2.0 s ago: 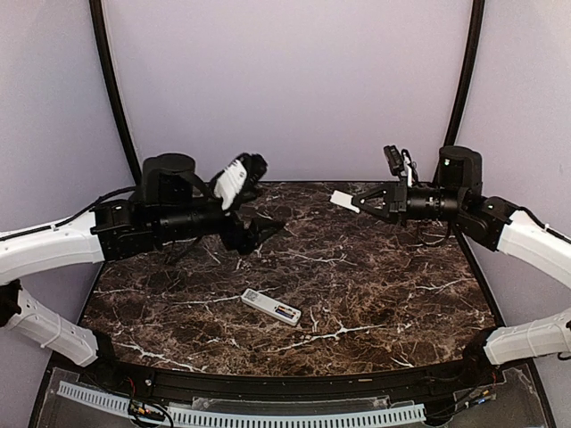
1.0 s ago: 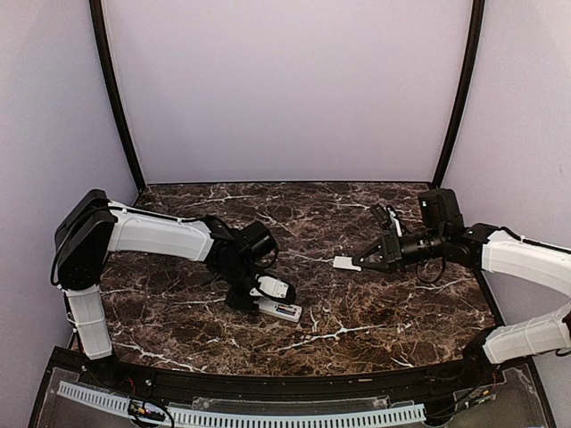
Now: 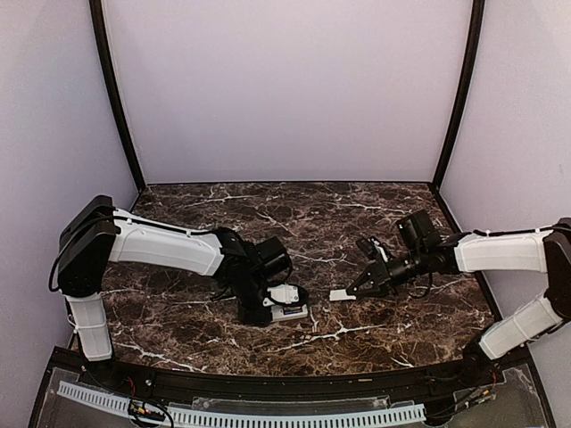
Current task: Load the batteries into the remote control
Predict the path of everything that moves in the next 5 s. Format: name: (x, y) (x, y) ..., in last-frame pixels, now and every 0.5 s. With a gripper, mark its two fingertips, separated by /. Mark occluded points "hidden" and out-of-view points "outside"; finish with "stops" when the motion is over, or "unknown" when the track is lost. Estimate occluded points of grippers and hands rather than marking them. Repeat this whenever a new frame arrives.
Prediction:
white battery cover: (343, 294) (326, 285) (309, 289) (305, 292) (304, 294) (304, 294) (304, 294) (304, 295) hidden hidden hidden
robot's left gripper: (265, 313)/(266, 329) (266, 311)/(267, 340) (264, 299)/(268, 322) (287, 292)/(293, 319) (298, 290)/(302, 305) (300, 291)/(302, 301) (299, 291)/(302, 300) (298, 291)/(301, 300) (297, 290)/(300, 299) (298, 291)/(301, 299) (286, 294)/(293, 316)
robot's right gripper: (349, 292)/(349, 292) (331, 282)/(331, 282) (312, 284)/(312, 284) (307, 290)/(307, 290) (305, 291)/(305, 291) (305, 291)/(305, 291) (304, 291)/(305, 292) (303, 291)/(305, 292) (306, 293)/(307, 294) (305, 292)/(306, 293) (310, 293)/(310, 294)

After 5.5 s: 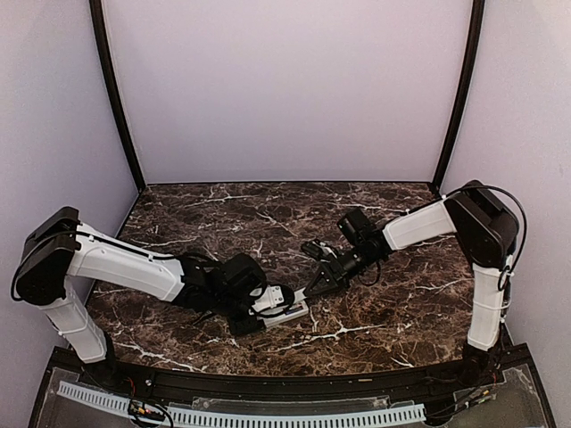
white battery cover: (299, 296) (297, 301) (295, 307) stops
robot's left gripper: (258, 308)/(263, 328) (259, 314)/(262, 327) (260, 314)/(263, 327) (260, 315)/(263, 328) (275, 309)/(279, 328) (298, 300)/(300, 308) (295, 305)/(297, 317) (297, 305)/(299, 316) (296, 306)/(298, 317) (289, 308)/(292, 324) (291, 307)/(294, 324)
robot's right gripper: (306, 294)/(306, 294) (305, 304)/(305, 305) (303, 305)/(303, 305) stops

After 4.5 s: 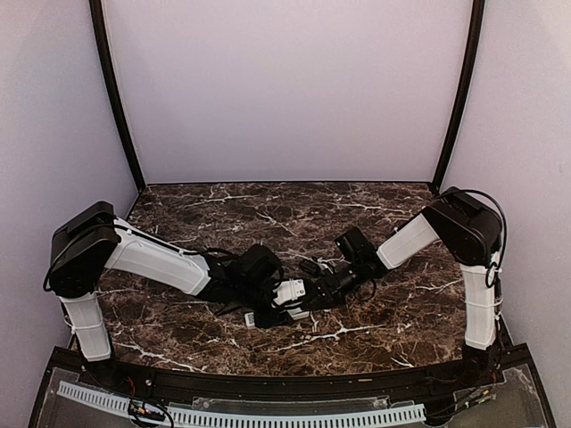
robot's right gripper: (302, 309)/(303, 309) (302, 309)/(303, 309) (302, 309)/(303, 309) (303, 309)/(303, 309) (302, 306)/(304, 309) (303, 304)/(307, 308) (311, 308)/(317, 312) (314, 304)/(320, 307) (315, 304)/(316, 304) (304, 301)/(304, 301) (300, 300)/(300, 300)

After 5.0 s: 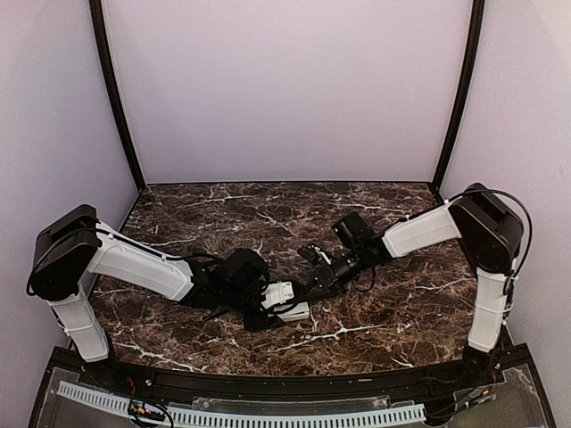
robot's left gripper: (280, 306)/(284, 326) (280, 307)/(283, 325) (278, 302)/(282, 320) (283, 300)/(285, 304) (298, 297)/(299, 300) (301, 308)/(301, 309) (300, 309)/(300, 309) (299, 308)/(299, 309) (294, 309)/(294, 309) (292, 310)/(292, 310) (287, 311)/(288, 312)
robot's right gripper: (300, 300)/(300, 300) (302, 309)/(302, 309) (305, 295)/(305, 295) (309, 298)/(310, 299) (311, 302)/(313, 303) (311, 303)/(313, 304) (311, 307)/(312, 307) (308, 310)/(308, 310) (308, 310)/(312, 311) (318, 308)/(318, 308) (309, 314)/(309, 314)

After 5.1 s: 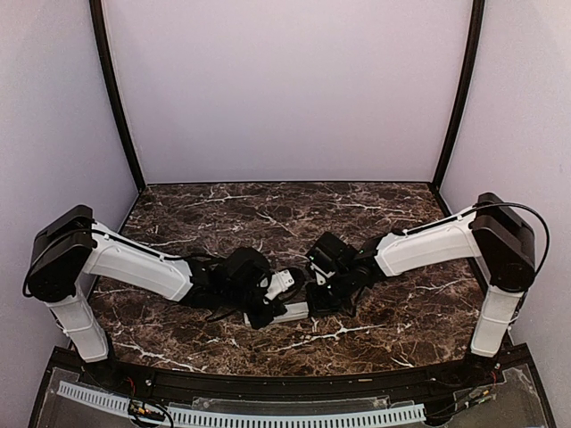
robot's left gripper: (284, 310)/(285, 312) (275, 293)/(277, 296) (223, 314)/(223, 314) (230, 321)/(230, 321) (239, 325)/(239, 326) (245, 328)/(245, 328) (245, 329)/(245, 330) (242, 326)/(242, 326) (241, 323)/(241, 323) stops
robot's right gripper: (309, 314)/(309, 314) (312, 310)/(313, 310) (320, 306)/(320, 306) (314, 305)/(314, 305) (312, 307)/(312, 307) (307, 309)/(307, 309) (310, 309)/(310, 309) (327, 296)/(328, 296) (300, 285)/(300, 285) (298, 317)/(298, 316) (291, 307)/(291, 307)

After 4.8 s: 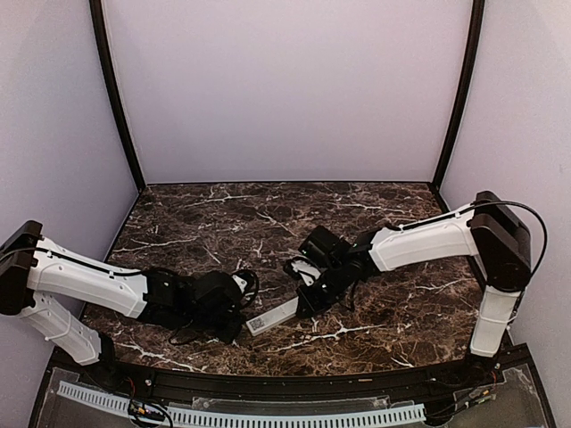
white remote control: (276, 315) (277, 315) (278, 315) (282, 319) (287, 323) stops
white battery cover: (293, 306) (294, 306) (295, 306) (299, 311) (304, 317) (308, 320) stops
robot's left gripper: (241, 322)/(241, 322) (248, 310)/(253, 314) (269, 308)/(280, 330) (267, 309)/(276, 330) (273, 324)/(276, 336) (276, 325)/(279, 339) (277, 323)/(280, 341) (285, 317)/(288, 337) (294, 317)/(297, 335) stops
robot's right gripper: (298, 315)/(298, 315) (300, 286)/(304, 286) (313, 281)/(318, 280) (316, 290)/(323, 289) (324, 301)/(331, 300) (330, 303)/(338, 302) (314, 287)/(321, 286) (309, 292)/(309, 292) (308, 302)/(308, 302) (308, 311)/(308, 311) (308, 312)/(308, 312)

